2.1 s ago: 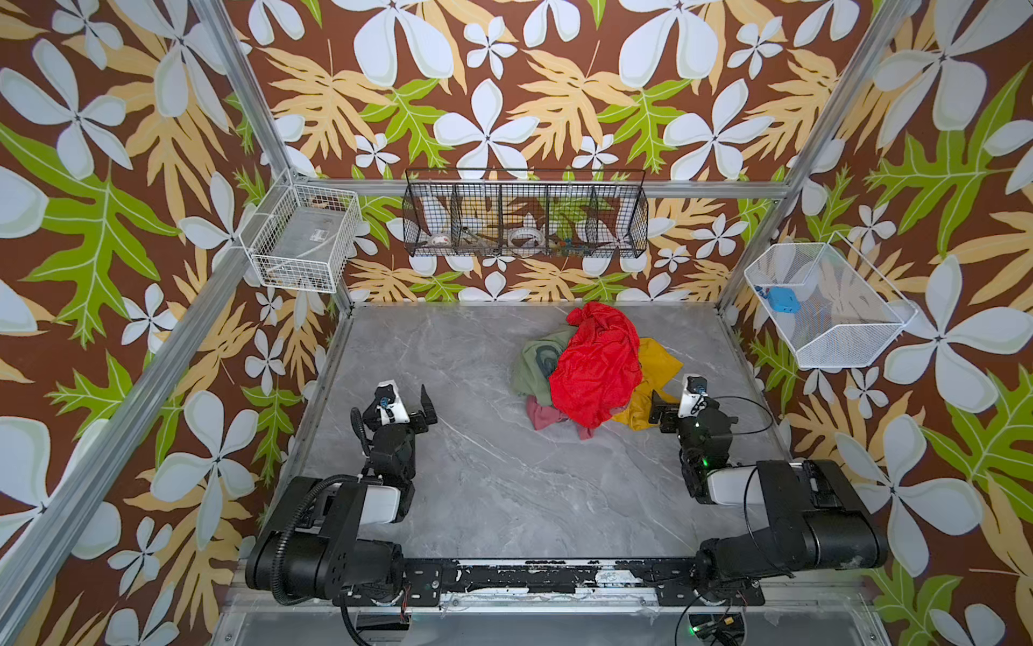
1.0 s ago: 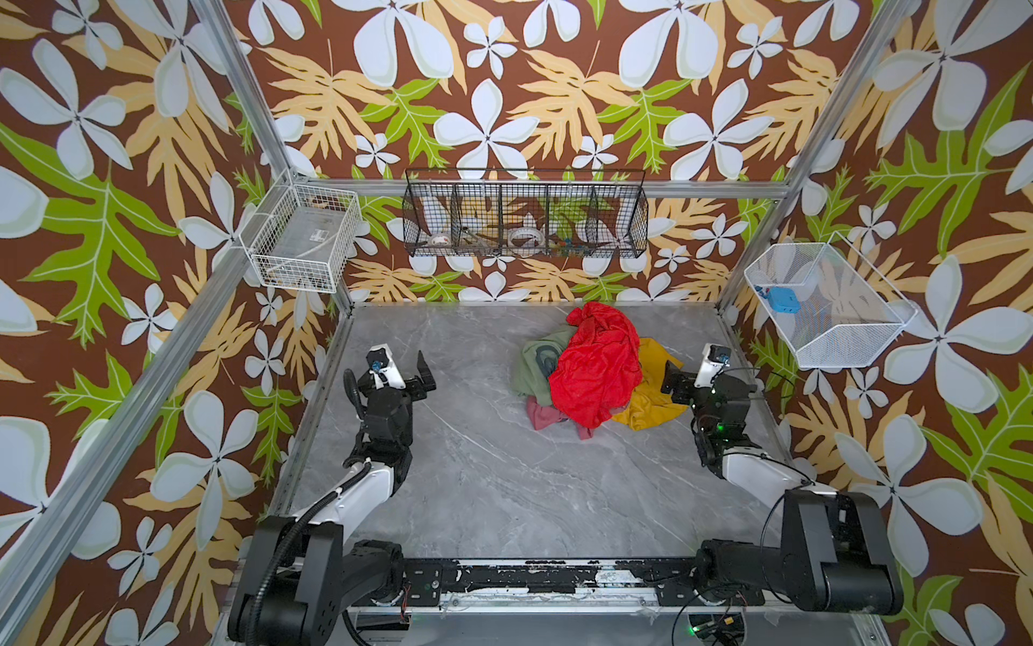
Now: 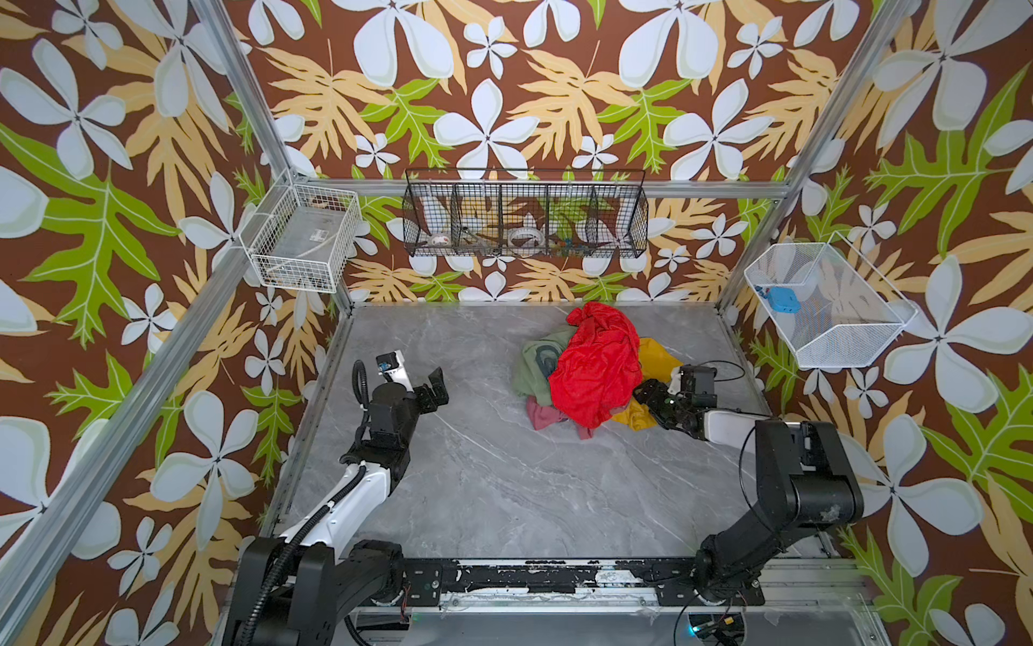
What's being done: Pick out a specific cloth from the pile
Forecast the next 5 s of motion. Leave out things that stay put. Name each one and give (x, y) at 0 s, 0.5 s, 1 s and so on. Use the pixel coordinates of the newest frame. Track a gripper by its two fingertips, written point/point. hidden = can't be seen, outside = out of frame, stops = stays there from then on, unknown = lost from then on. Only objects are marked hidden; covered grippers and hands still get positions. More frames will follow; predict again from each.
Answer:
yellow cloth: (642, 383) (642, 383) (644, 382) (654, 386) (666, 381) (680, 366) (680, 347) (681, 321) (683, 296) (591, 274) (471, 302)
red cloth: (596, 367) (595, 367) (591, 369) (594, 372) (596, 376) (598, 376) (592, 373) (592, 376) (600, 387) stops
pink cloth: (570, 405) (570, 405) (570, 405) (574, 406) (579, 407) (590, 407) (599, 405) stops
robot's left gripper: (400, 379)/(439, 370) (399, 382)/(438, 372) (417, 378)/(456, 372) (462, 366)/(500, 368) (519, 368)/(555, 377) (534, 372)/(570, 381) (528, 375)/(564, 383) (526, 375)/(562, 382) (528, 374)/(564, 382) (529, 363)/(567, 371) (420, 398)/(461, 387)
robot's right gripper: (632, 390)/(648, 408) (642, 394)/(643, 396) (661, 378)/(662, 379) (680, 376)/(681, 377) (678, 360)/(679, 361) (695, 333)/(696, 334) (687, 311)/(688, 312) (699, 280)/(700, 281) (710, 237)/(711, 238) (597, 223)/(599, 223) (460, 253)/(461, 253)

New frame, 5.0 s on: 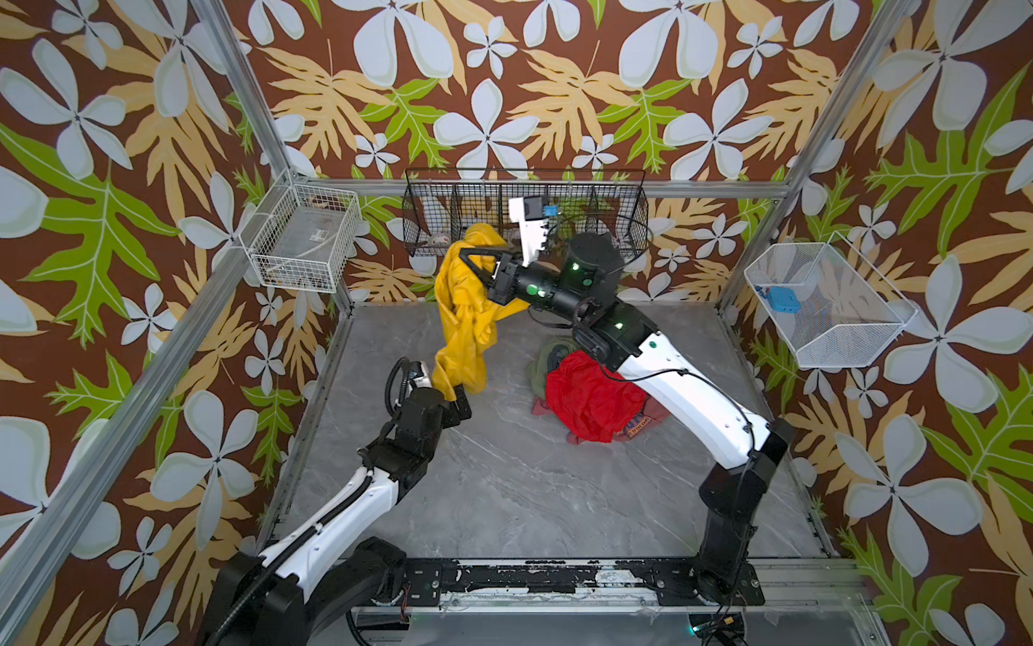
yellow cloth: (471, 302) (431, 361) (441, 416) (442, 423) (442, 422) (442, 422) (440, 416) (436, 404) (417, 365) (384, 338) (428, 375)
robot's left gripper: (420, 398)/(461, 387) (374, 420)/(413, 395) (377, 415)/(417, 391) (385, 438)/(424, 414) (392, 448)/(422, 425) (405, 455)/(426, 438) (405, 409)/(407, 408) (398, 346)/(400, 345) (377, 287)/(379, 286) (371, 223)/(374, 222) (413, 300)/(415, 300)
robot's right gripper: (460, 253)/(461, 253) (439, 350)/(441, 349) (448, 419)/(451, 418) (451, 405)/(482, 393) (481, 385)/(516, 368) (491, 380)/(526, 363) (492, 380)/(528, 363) (493, 380)/(528, 363) stops

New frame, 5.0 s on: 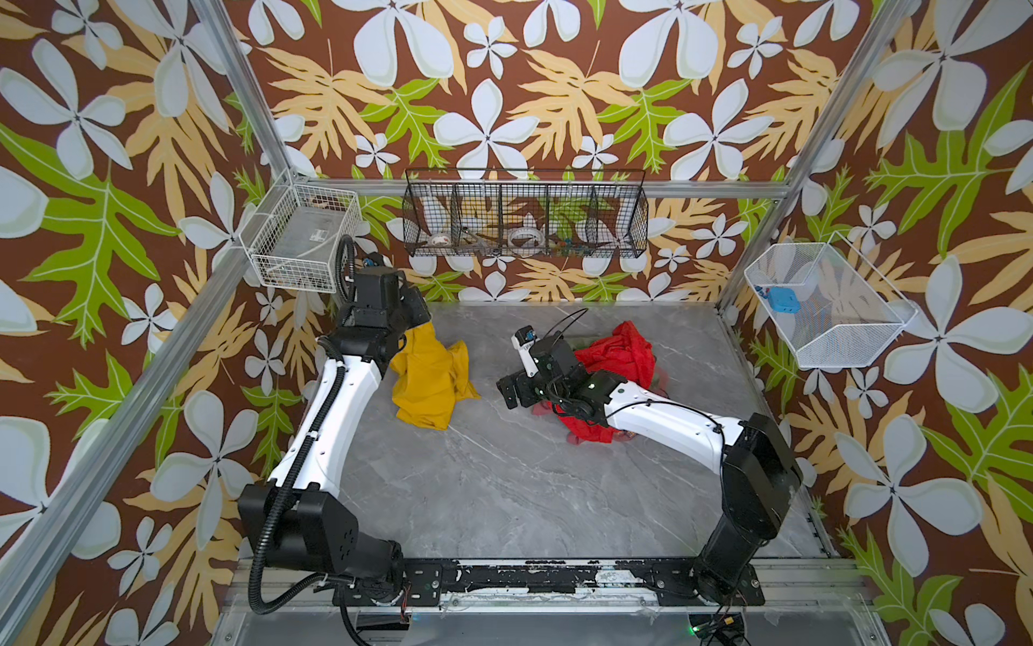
yellow cloth: (428, 375) (429, 383) (431, 383) (431, 384) (430, 385) (427, 385) (421, 374) (415, 355) (416, 347) stops
robot's left gripper: (413, 300)/(415, 300) (430, 356)/(432, 355) (421, 397)/(423, 396) (390, 404)/(428, 388) (402, 364)/(443, 356) (425, 394)/(460, 393) (429, 378)/(435, 377) (412, 346)/(419, 346) (411, 327)/(418, 327) (420, 336)/(426, 337) (424, 339)/(430, 341)
robot's right gripper: (498, 385)/(534, 369) (497, 389)/(532, 374) (493, 393)/(526, 379) (499, 397)/(533, 382) (514, 389)/(549, 373) (516, 391)/(552, 375) stops

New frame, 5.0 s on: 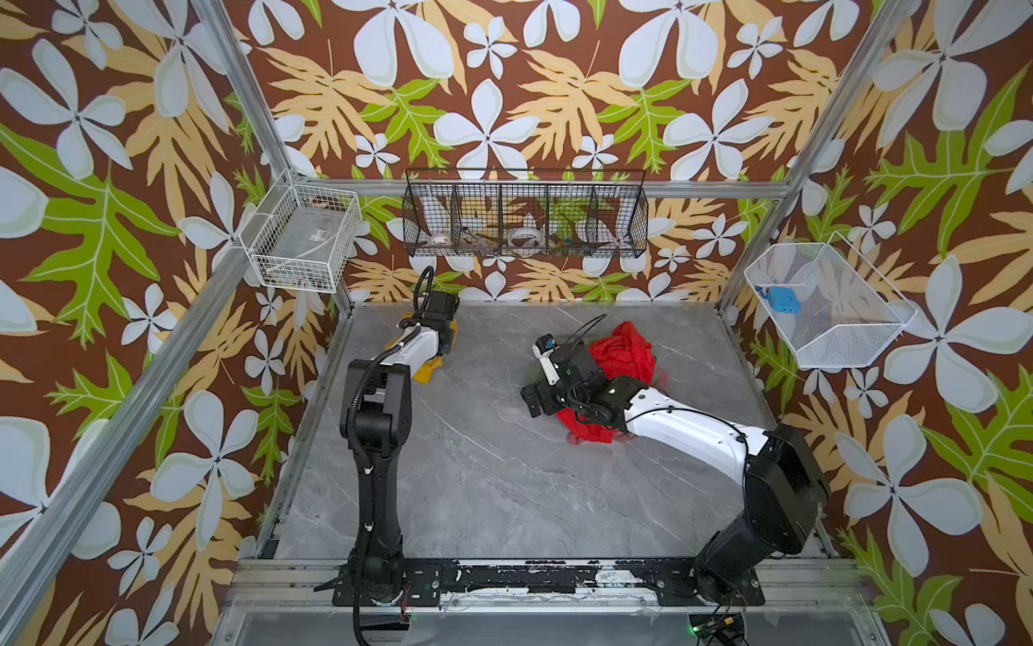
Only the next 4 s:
robot's left gripper: (424, 338)/(430, 339) (418, 346)/(443, 352) (406, 341)/(444, 344) (413, 372)/(452, 371) (421, 376)/(460, 374) (402, 391)/(443, 386) (379, 407)/(421, 397) (371, 406)/(413, 394) (381, 396)/(423, 388)
robot's right gripper: (522, 394)/(558, 377) (530, 389)/(565, 371) (582, 370)/(622, 356) (646, 382)/(690, 378) (654, 395)/(696, 392) (660, 398)/(703, 397) (660, 395)/(702, 396) stops

